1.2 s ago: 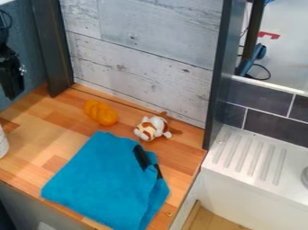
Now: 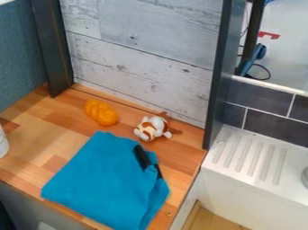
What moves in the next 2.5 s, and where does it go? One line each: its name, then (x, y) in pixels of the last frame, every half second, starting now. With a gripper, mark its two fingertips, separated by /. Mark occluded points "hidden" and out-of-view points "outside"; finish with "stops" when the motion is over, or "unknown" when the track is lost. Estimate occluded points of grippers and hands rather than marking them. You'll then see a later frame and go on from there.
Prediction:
tin can with green and white label: (0, 141) (18, 131) (35, 121) (45, 111) (49, 101) (49, 101)
black robot gripper: outside outside (9, 123)/(34, 132) (10, 116)/(36, 123) (13, 104)/(41, 109) (0, 95)/(20, 99)

